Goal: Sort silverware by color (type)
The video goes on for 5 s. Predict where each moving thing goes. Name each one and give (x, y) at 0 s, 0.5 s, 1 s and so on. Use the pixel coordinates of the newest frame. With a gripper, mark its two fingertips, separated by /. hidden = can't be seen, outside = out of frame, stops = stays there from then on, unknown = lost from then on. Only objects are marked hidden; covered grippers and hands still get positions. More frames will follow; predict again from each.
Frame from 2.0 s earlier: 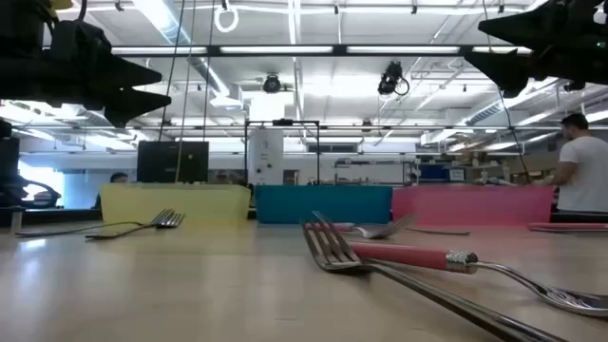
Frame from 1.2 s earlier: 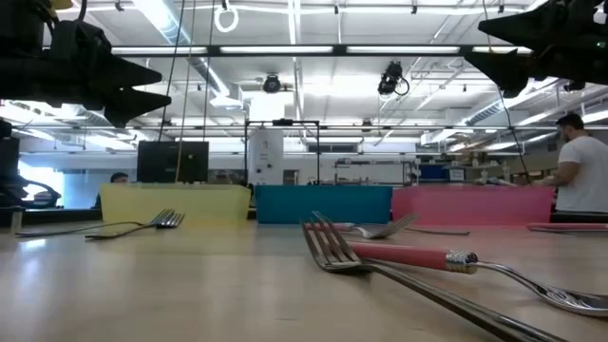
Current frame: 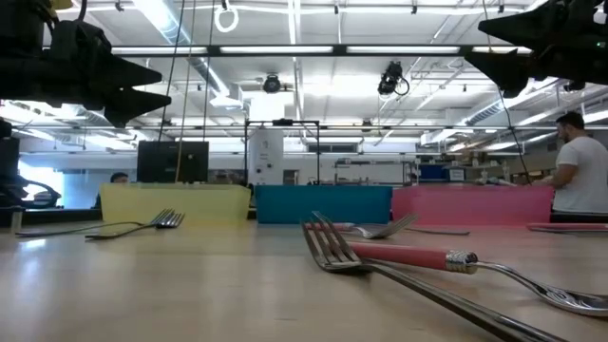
robot's left gripper: (170, 103)/(162, 81) (170, 103)/(162, 81) (170, 103)/(162, 81) (170, 99)/(162, 77) (171, 84)/(161, 58) (170, 78)/(161, 53) (167, 63)/(158, 36) (179, 36)/(172, 11) (190, 73)/(185, 52) (201, 89)/(200, 68) (204, 86)/(204, 64)
robot's right gripper: (478, 28)/(464, 57) (478, 28)/(464, 57) (477, 29)/(464, 59) (481, 18)/(466, 52) outside/(474, 32) outside/(474, 30) outside/(456, 11) outside outside/(425, 2) outside/(409, 22) (424, 12)/(415, 71)

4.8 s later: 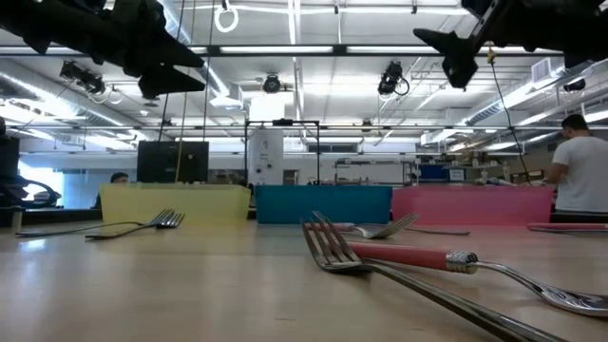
robot's right gripper: outside/(415, 34) (407, 57)/(414, 113) (399, 98)/(420, 156) (384, 116)/(415, 180) (382, 143)/(419, 204) (394, 165)/(436, 223) (393, 165)/(435, 223) (390, 158)/(432, 217) (396, 152)/(438, 212) (380, 152)/(425, 210) (383, 164)/(431, 218)

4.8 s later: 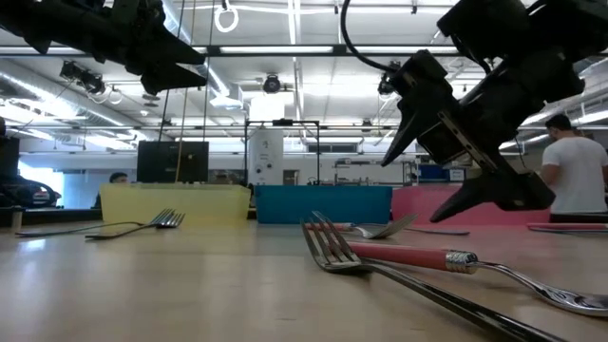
pink-handled fork: (362, 228) (362, 228) (362, 228) (362, 228) (362, 228) (362, 228) (331, 222) (313, 187) (359, 163) (435, 159) (458, 173)
robot's right gripper: (384, 164)/(433, 219) (384, 164)/(436, 218) (387, 172)/(441, 222) (363, 186)/(417, 245) (369, 189)/(419, 240) (393, 210)/(415, 233) (396, 217)/(400, 221) (377, 193)/(378, 194) (416, 146)/(416, 147) (488, 153)/(489, 153) (510, 164)/(510, 164)

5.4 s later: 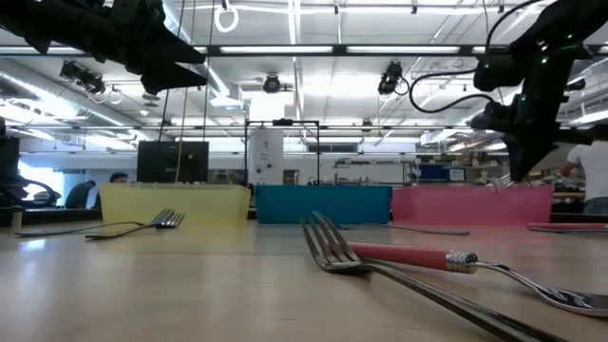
robot's right gripper: (514, 181)/(515, 181) (505, 186)/(507, 186) (503, 185)/(505, 185) (501, 184)/(505, 185) (496, 183)/(503, 185) (470, 171)/(479, 175) (464, 169)/(474, 173) (405, 124)/(410, 132) (353, 104)/(355, 114) (334, 140)/(335, 148) (329, 146)/(330, 154)

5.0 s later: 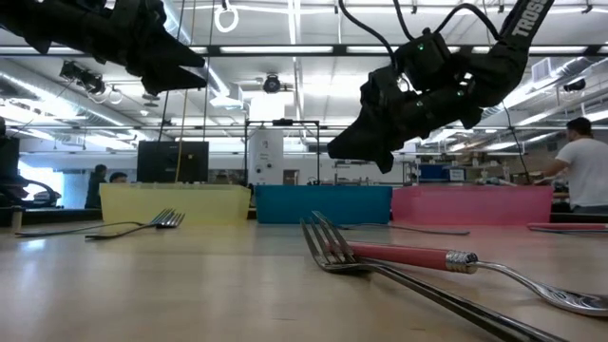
silver metal fork: (395, 228) (395, 228) (395, 228) (395, 228) (394, 228) (388, 226) (383, 224) stops
robot's right gripper: (329, 146)/(330, 154) (324, 137)/(326, 145) (324, 137)/(327, 144) (324, 142)/(326, 147) (301, 169)/(303, 171) (317, 196)/(319, 198) (320, 199)/(322, 202) (317, 221)/(320, 223) (318, 197)/(320, 200) (320, 193)/(323, 193) (307, 207)/(312, 204)

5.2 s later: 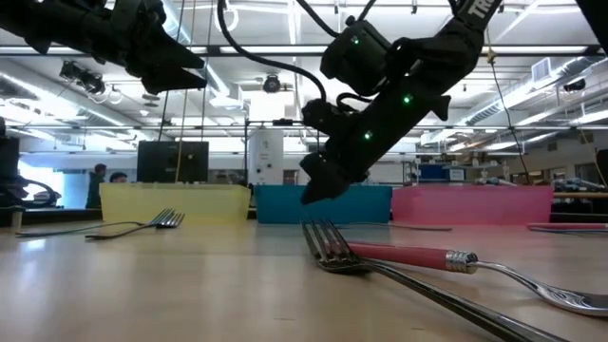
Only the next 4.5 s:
silver metal fork: (381, 226) (378, 224) (375, 222) (374, 221) (373, 219) (369, 219) (358, 213) (346, 203) (334, 185) hidden
robot's right gripper: (304, 200)/(310, 197) (306, 216)/(312, 212) (307, 222)/(313, 217) (312, 221)/(315, 218) (314, 219)/(314, 219) (314, 211)/(314, 211) (311, 199)/(311, 199) (302, 180)/(302, 180) (304, 149)/(304, 149) (310, 127)/(310, 127)

